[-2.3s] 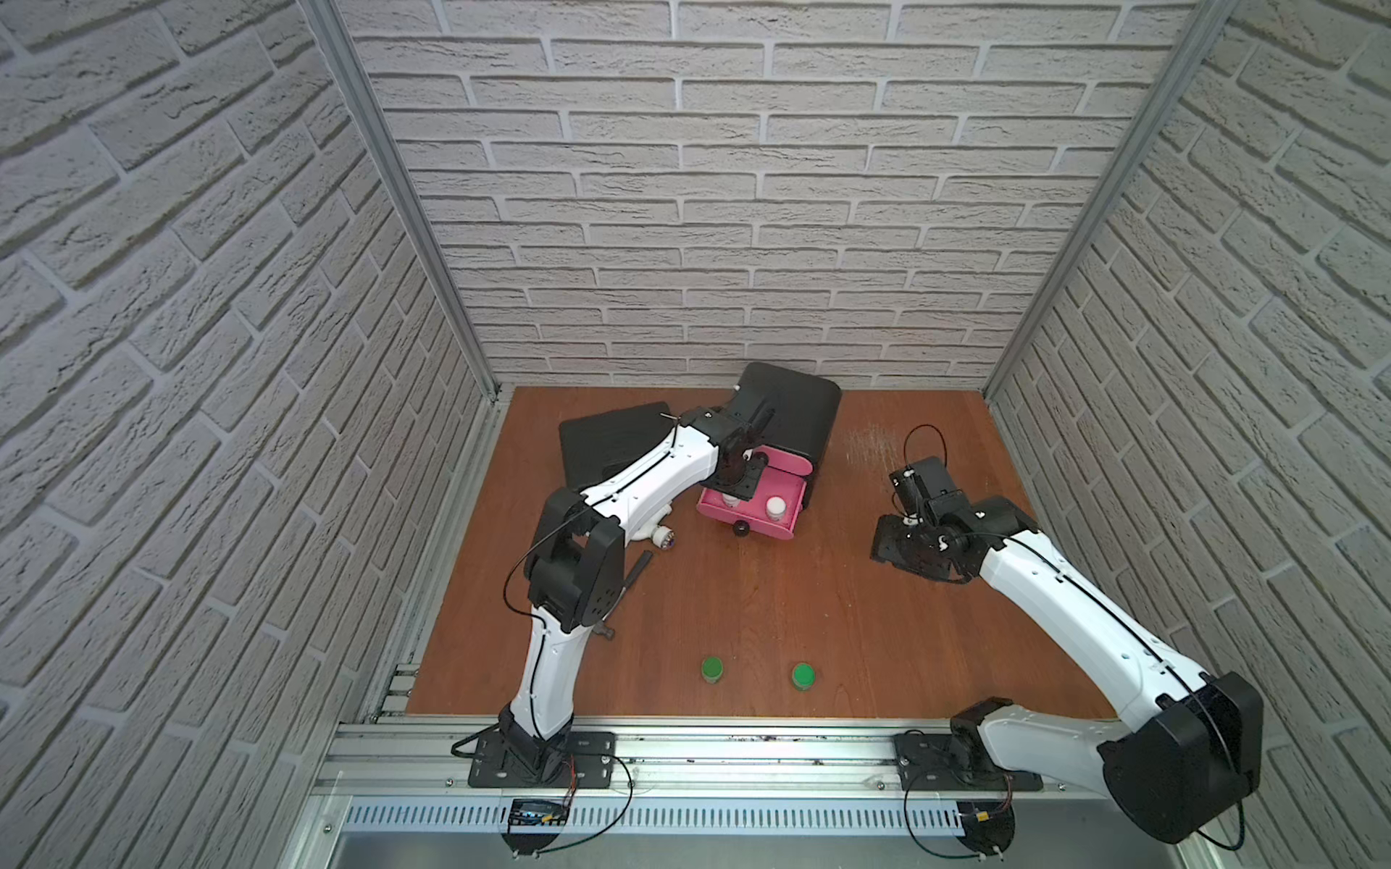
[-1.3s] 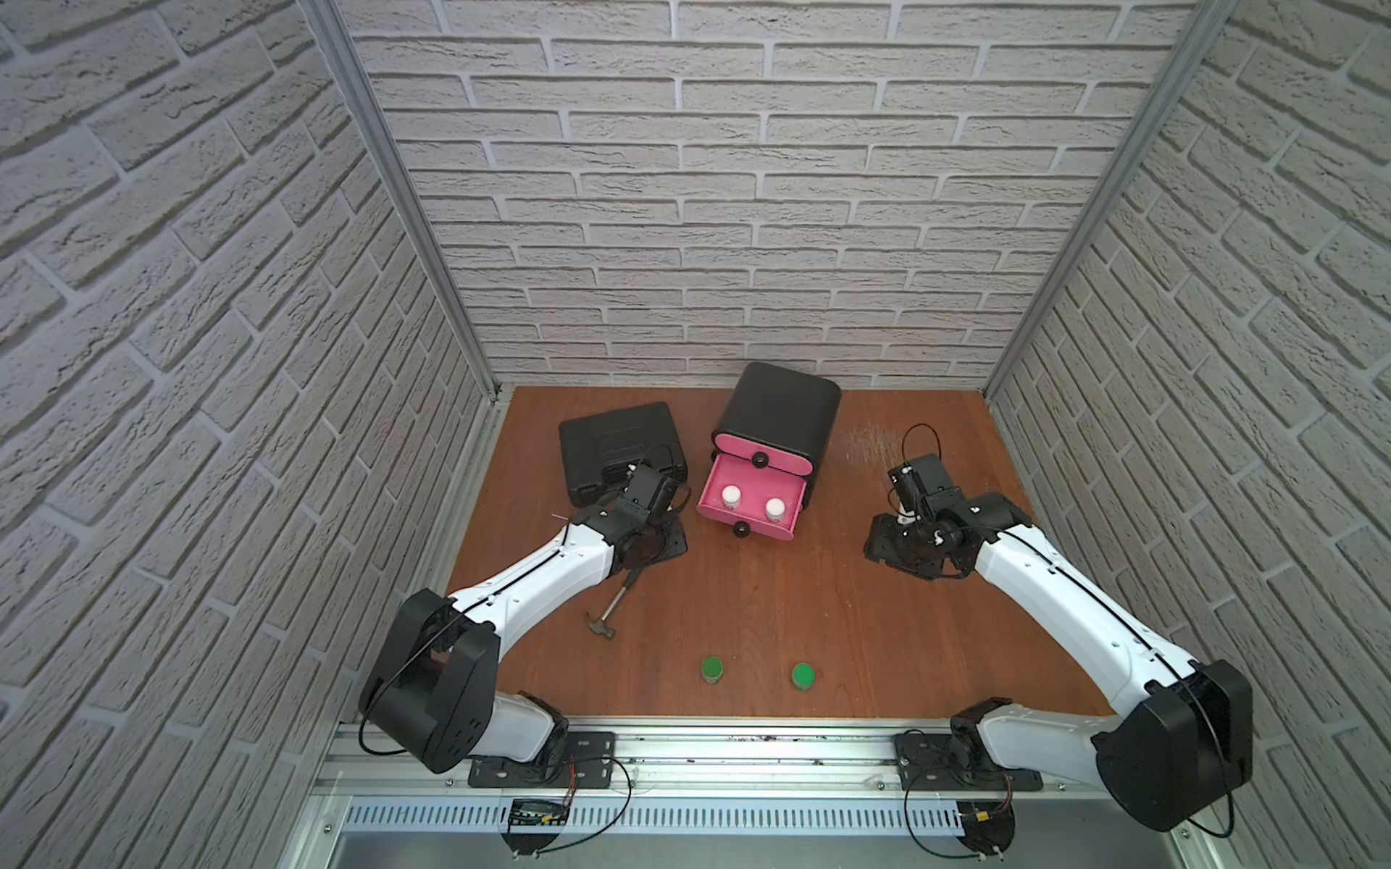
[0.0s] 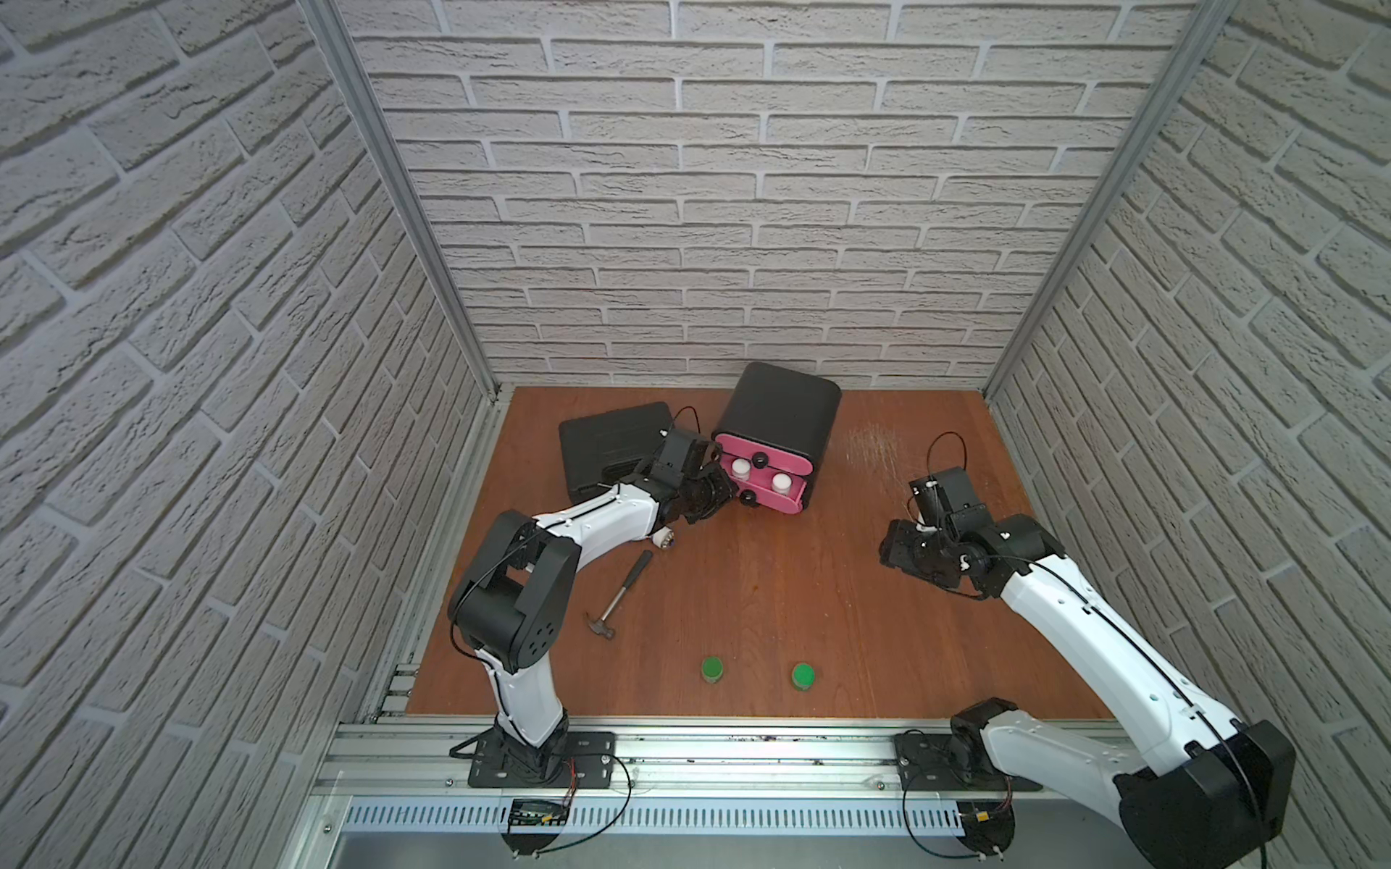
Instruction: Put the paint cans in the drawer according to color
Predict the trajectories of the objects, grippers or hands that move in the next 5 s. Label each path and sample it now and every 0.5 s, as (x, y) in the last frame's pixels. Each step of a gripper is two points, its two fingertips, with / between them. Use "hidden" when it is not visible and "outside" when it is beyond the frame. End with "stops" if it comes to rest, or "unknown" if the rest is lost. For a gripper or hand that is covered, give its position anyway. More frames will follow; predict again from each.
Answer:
robot's left gripper: (731, 496)/(739, 488) (738, 493)/(746, 485) (742, 488)/(750, 479) (738, 490)/(752, 476) (739, 514)/(759, 509) (746, 510)/(770, 516) (746, 502)/(767, 507) (750, 496)/(769, 500) (750, 496)/(765, 499) (744, 506)/(757, 509) (736, 514)/(761, 519)

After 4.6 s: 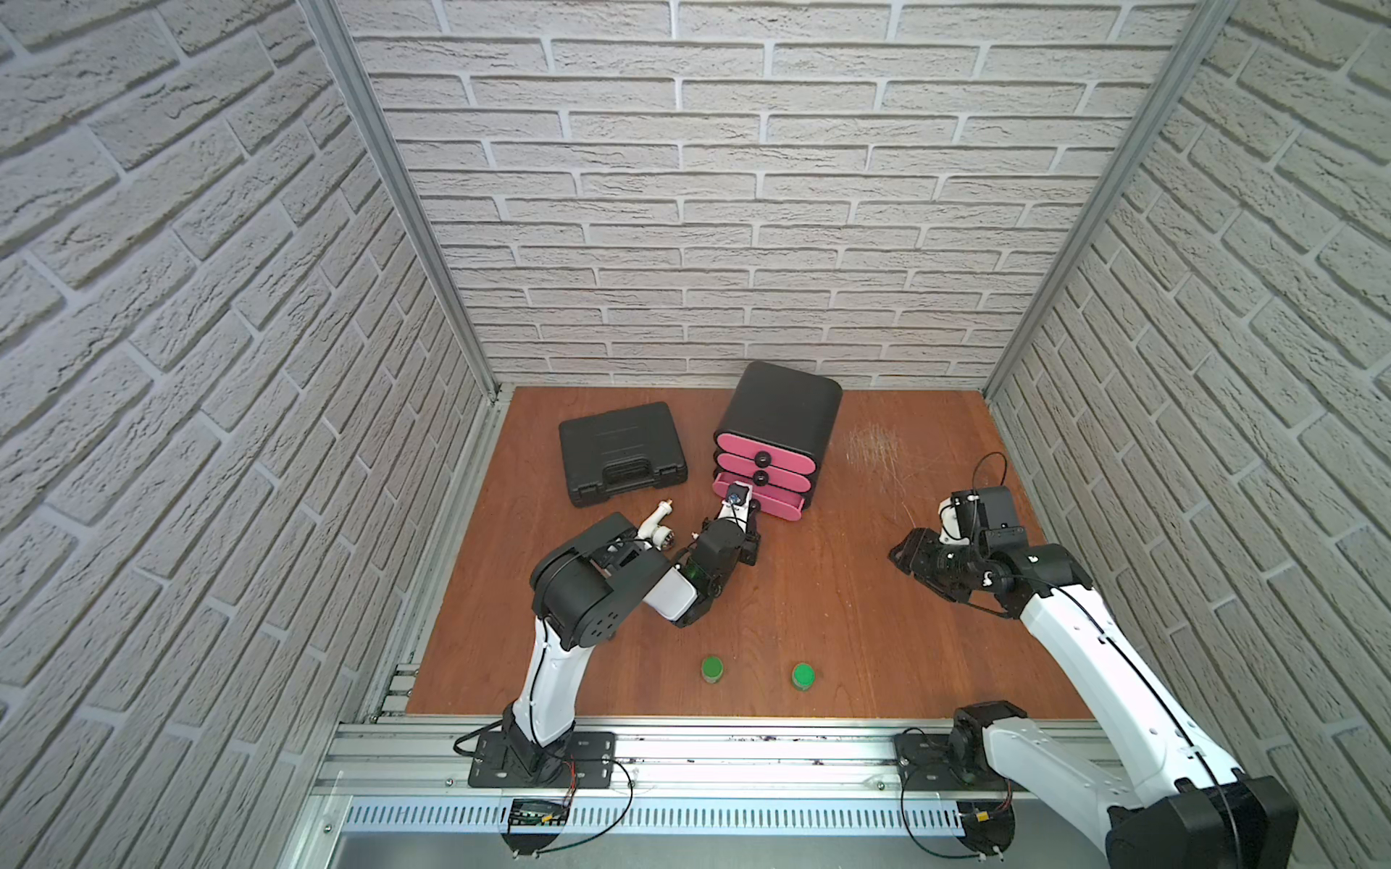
robot's left gripper: (741, 510)/(754, 513) (735, 510)/(763, 516) (741, 499)/(764, 504) (741, 504)/(761, 508) (743, 507)/(758, 510) (736, 521)/(751, 523) (731, 524)/(752, 528) (724, 524)/(757, 532) (691, 521)/(727, 525) (642, 537)/(675, 529) (635, 547)/(667, 538)
robot's right gripper: (891, 554)/(914, 570) (887, 554)/(911, 570) (889, 554)/(912, 569) (890, 555)/(915, 570) (892, 555)/(916, 570) (891, 555)/(916, 570) (889, 553)/(915, 567) (878, 574)/(910, 585) (828, 633)/(861, 628) (793, 676)/(822, 662) (788, 682)/(815, 668)

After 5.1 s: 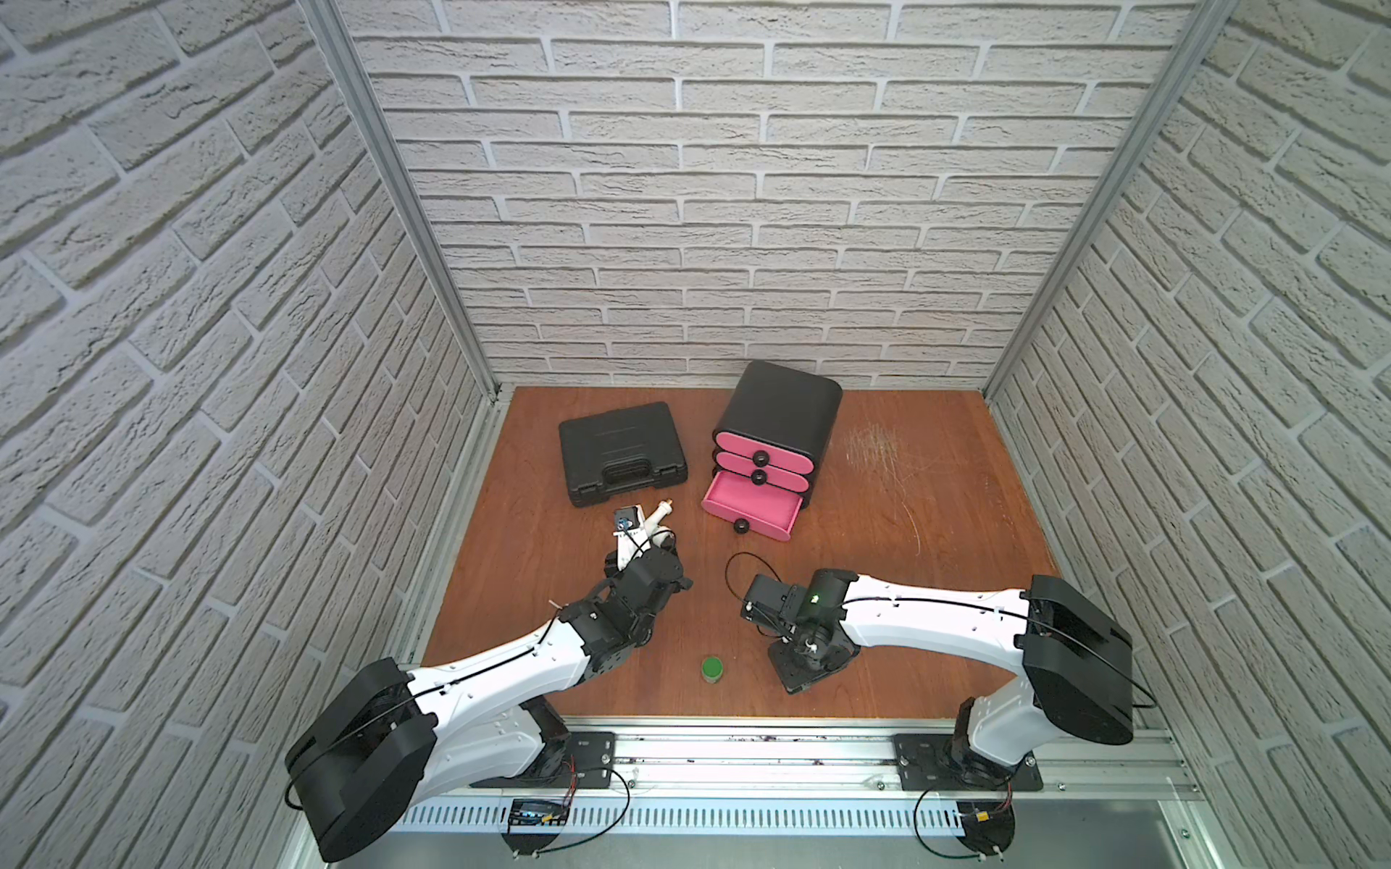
robot's left gripper: (635, 548)/(667, 538) (635, 548)/(667, 539) (636, 548)/(666, 539) (635, 549)/(666, 539) (619, 553)/(649, 542) (607, 562)/(637, 550) (604, 564)/(634, 552) (604, 565)/(634, 553) (604, 566)/(634, 554) (622, 562)/(653, 559) (670, 607)/(702, 625)
robot's right gripper: (789, 682)/(815, 669) (790, 682)/(812, 673) (790, 683)/(810, 674) (791, 681)/(810, 673) (777, 575)/(795, 569) (754, 518)/(771, 513) (760, 507)/(777, 502) (758, 510)/(774, 504) (763, 516)/(785, 508) (762, 508)/(789, 498) (782, 537)/(810, 526)

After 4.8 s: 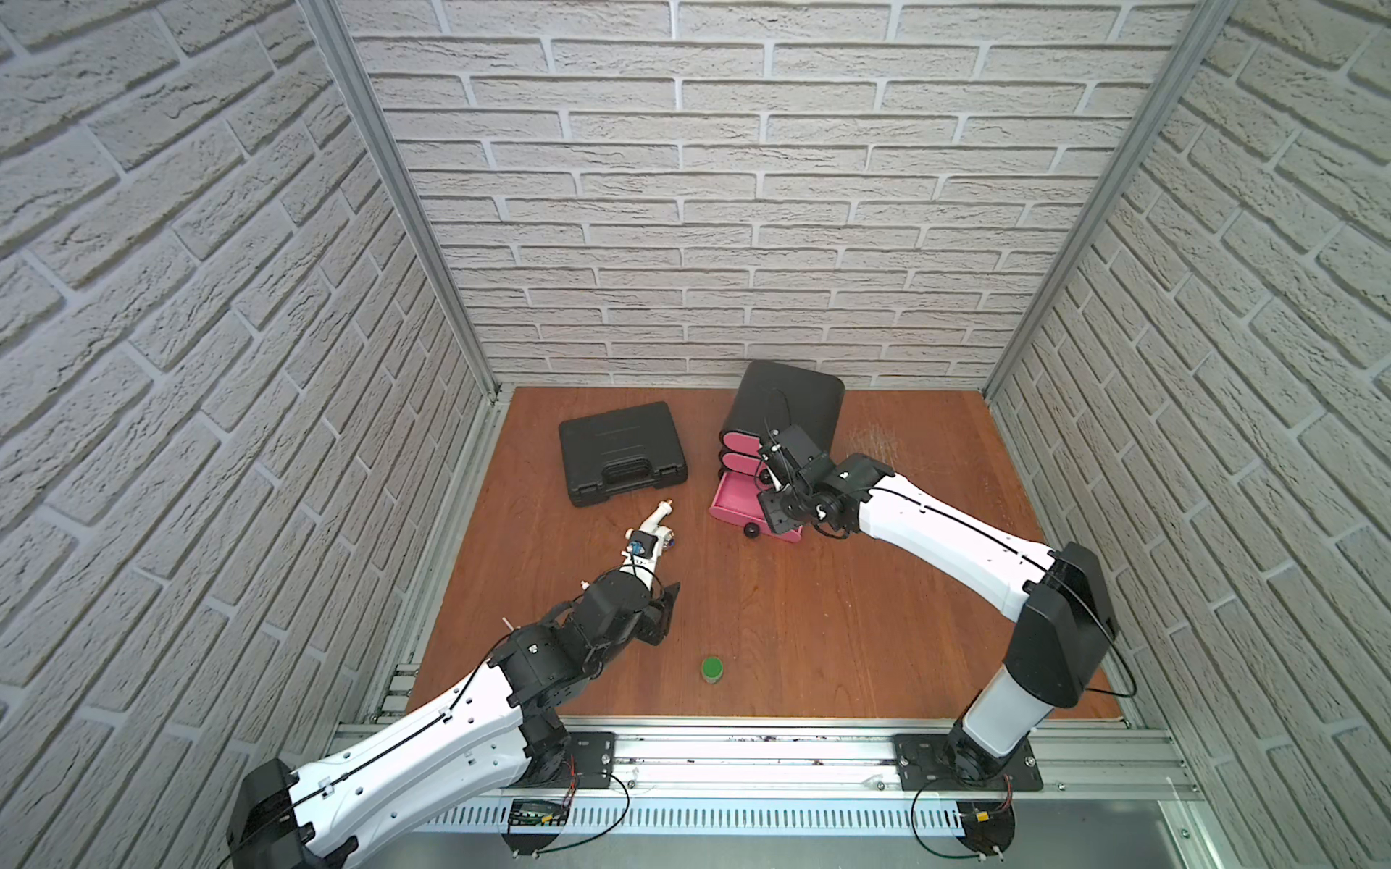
robot's left gripper: (648, 578)/(680, 586) (685, 628)/(717, 652) (709, 641)/(737, 663) (707, 655)/(730, 677) (705, 666)/(724, 684) (706, 660)/(722, 674) (686, 563)/(704, 572) (725, 509)/(743, 514) (732, 499)/(749, 501) stops
robot's right gripper: (768, 511)/(795, 500) (811, 561)/(840, 555) (834, 565)/(864, 567) (857, 565)/(887, 569) (862, 563)/(892, 568) (864, 565)/(894, 570) (867, 566)/(897, 571) (871, 563)/(901, 570) stops

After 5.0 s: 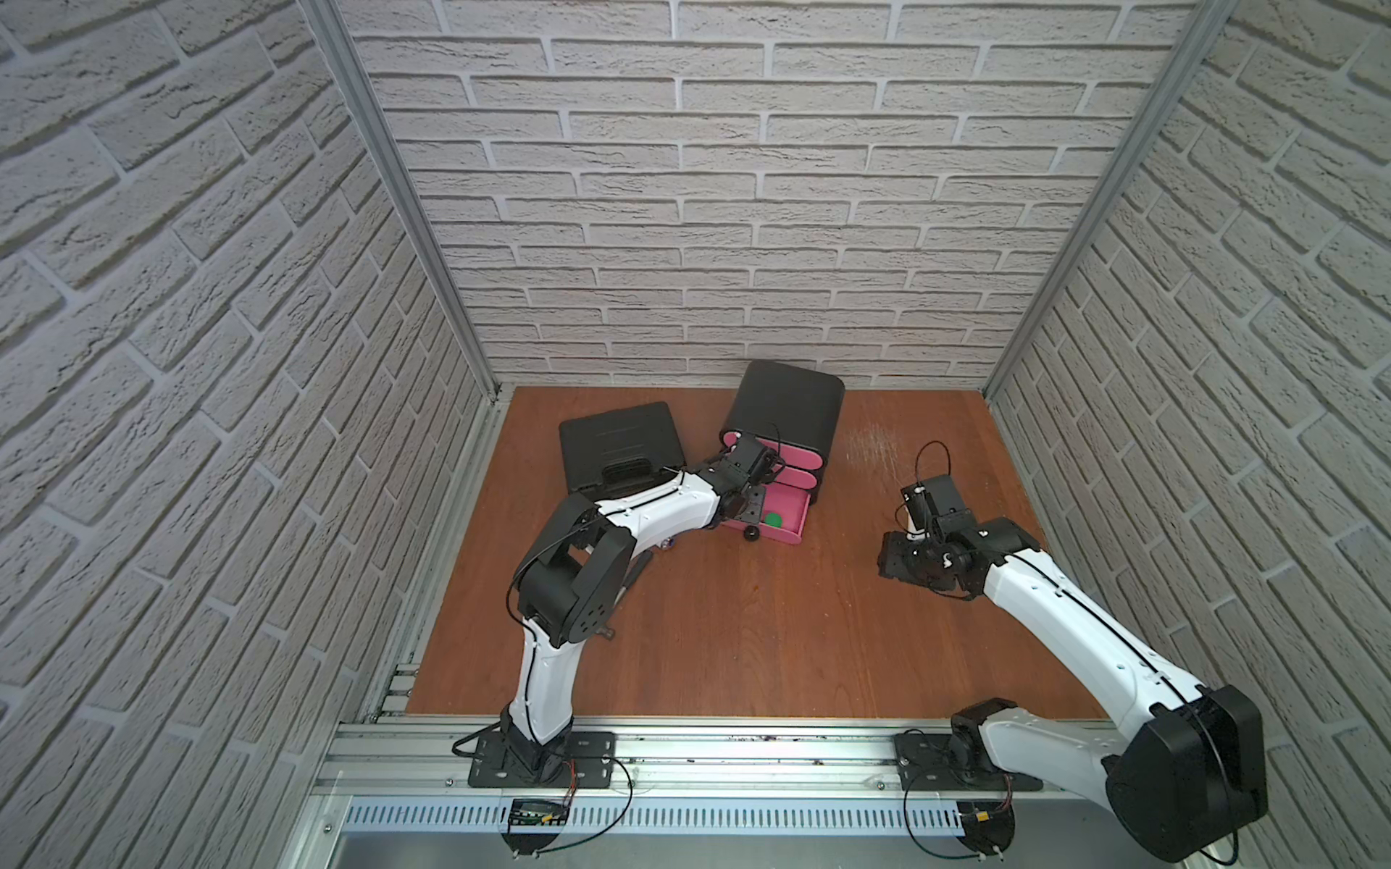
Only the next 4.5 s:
pink bottom drawer: (761, 506) (761, 506) (761, 506) (765, 500) (770, 486) stops
robot's left gripper: (724, 497)/(753, 500) (703, 511)/(718, 508) (713, 531)/(720, 528) (727, 514)/(734, 509) (742, 498)/(749, 494) (747, 490)/(754, 485) (737, 510)/(746, 504) (634, 491)/(663, 482) (516, 523)/(570, 511) (555, 516)/(604, 517)
robot's right gripper: (881, 561)/(910, 568) (877, 561)/(906, 568) (877, 559)/(907, 567) (882, 558)/(912, 566) (885, 558)/(915, 566) (888, 559)/(919, 567) (891, 559)/(922, 567) (899, 542)/(929, 552) (934, 534)/(973, 548) (916, 505)/(958, 512)

